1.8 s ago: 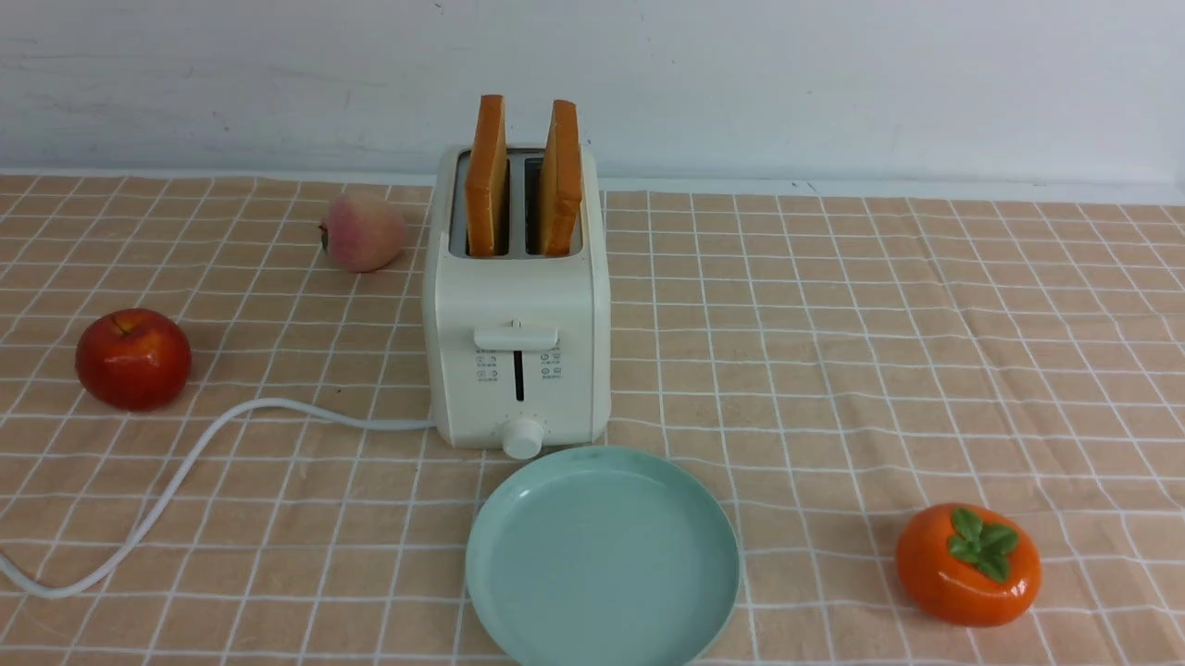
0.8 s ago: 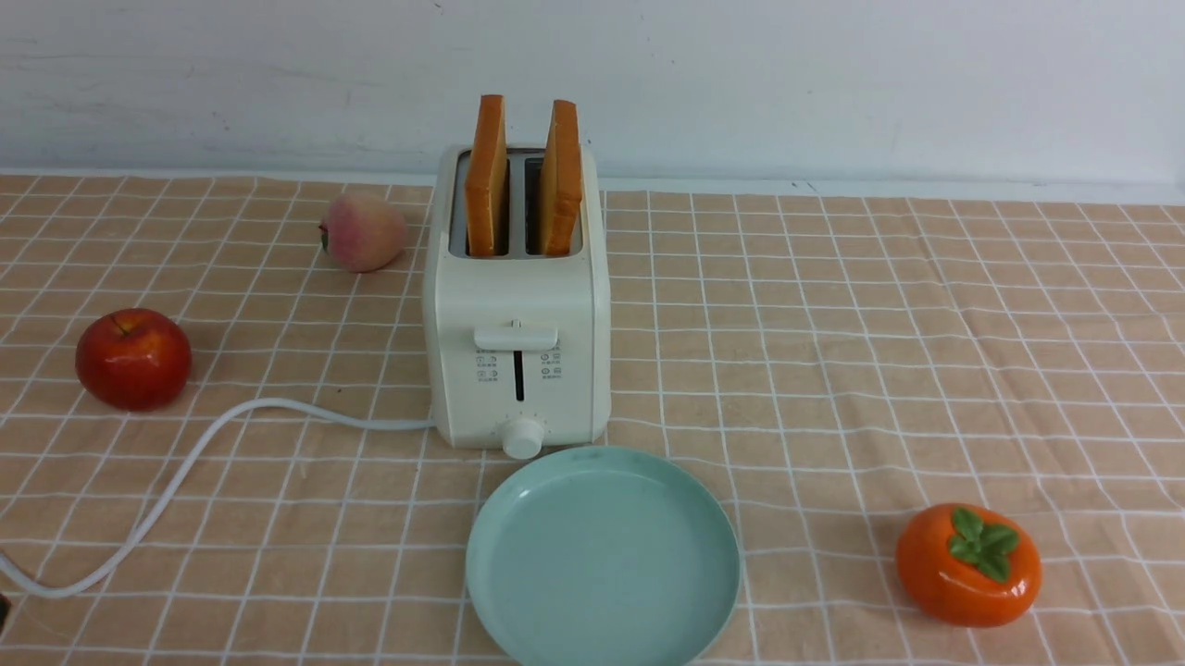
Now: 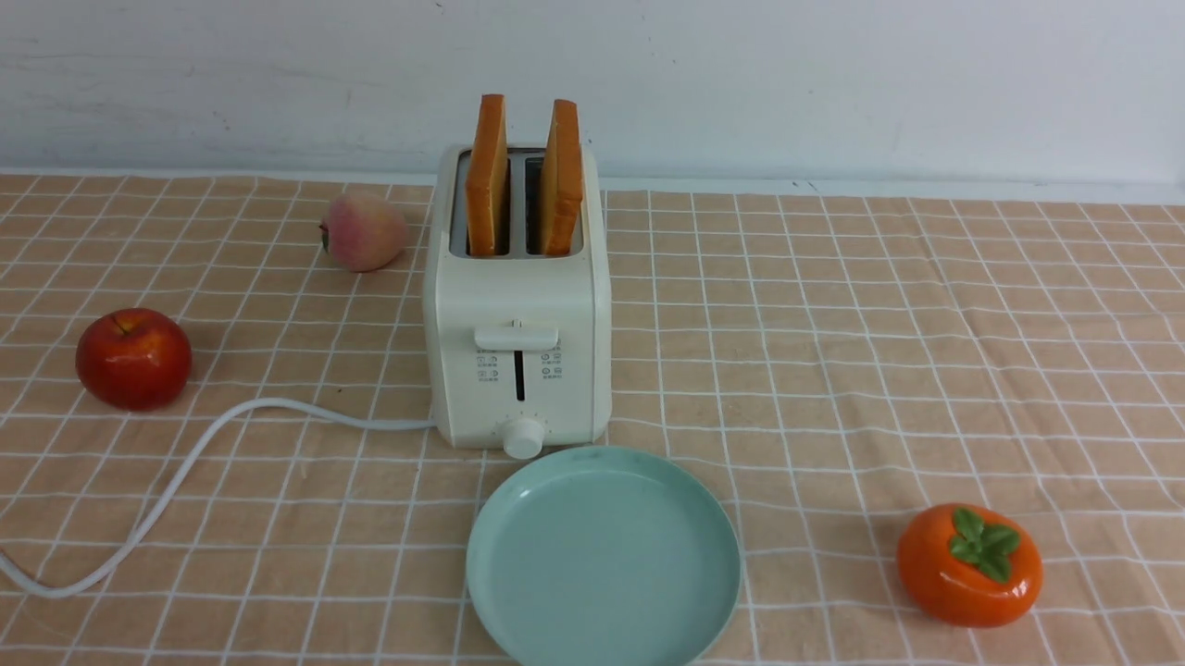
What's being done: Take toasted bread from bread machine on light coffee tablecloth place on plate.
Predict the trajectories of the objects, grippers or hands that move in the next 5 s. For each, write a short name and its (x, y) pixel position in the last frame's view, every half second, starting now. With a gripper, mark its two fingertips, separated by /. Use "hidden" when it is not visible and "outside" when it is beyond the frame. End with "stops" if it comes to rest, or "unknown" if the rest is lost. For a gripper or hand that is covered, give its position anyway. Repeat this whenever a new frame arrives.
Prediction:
toasted bread slice: (561, 187) (561, 187) (561, 187) (562, 187) (562, 187) (563, 187) (597, 89) (684, 87) (659, 317) (594, 520) (606, 551)
robot's left gripper: outside outside outside (28, 635)/(84, 607) outside/(101, 663) outside outside outside outside/(160, 643) stops
robot's right gripper: outside outside outside (721, 161)/(765, 168) (558, 125)/(621, 129) (555, 175)/(601, 180) (574, 117)/(593, 119) outside (692, 406)/(706, 415) (633, 480)/(647, 494) (662, 450)/(732, 464)

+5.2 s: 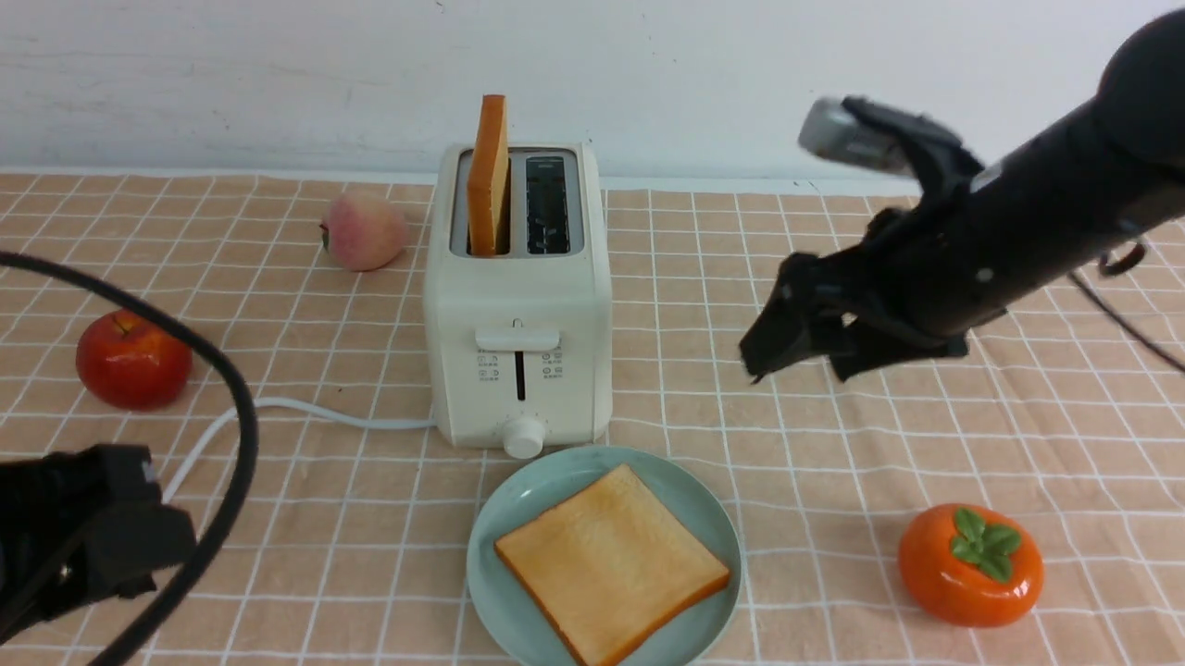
toasted bread slice: (487, 183) (487, 183) (487, 183) (518, 245) (571, 349) (623, 453) (609, 525) (587, 553) stops
robot's left gripper: (140, 569)/(188, 544) (313, 235)/(380, 203) (431, 150)/(505, 139) (455, 161)/(484, 159) outside (515, 308)/(525, 304) (563, 498)/(570, 494) (501, 515)/(546, 492) (430, 374)/(497, 376) (434, 532)/(434, 532) (164, 413)/(164, 413)
robot's right gripper: (747, 361)/(823, 361) (958, 233)/(1031, 229) (1009, 279)/(1085, 270) (1026, 272)/(1103, 264) (1034, 272)/(1112, 261) (1028, 268)/(1106, 258) (1018, 267)/(1094, 260) (1017, 268)/(1093, 261) (1150, 278)/outside outside outside

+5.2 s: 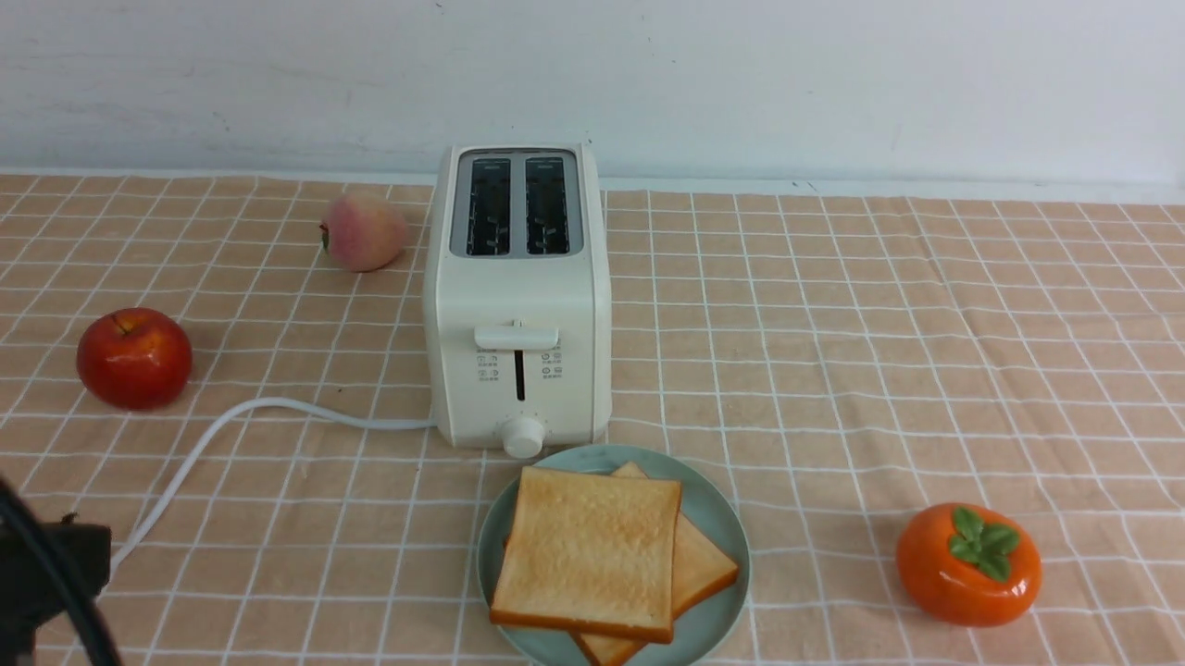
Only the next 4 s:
robot's left gripper: (94, 551)/(94, 551) (91, 520)/(91, 520) (91, 520)/(91, 520) (60, 578)/(60, 578) outside outside stops

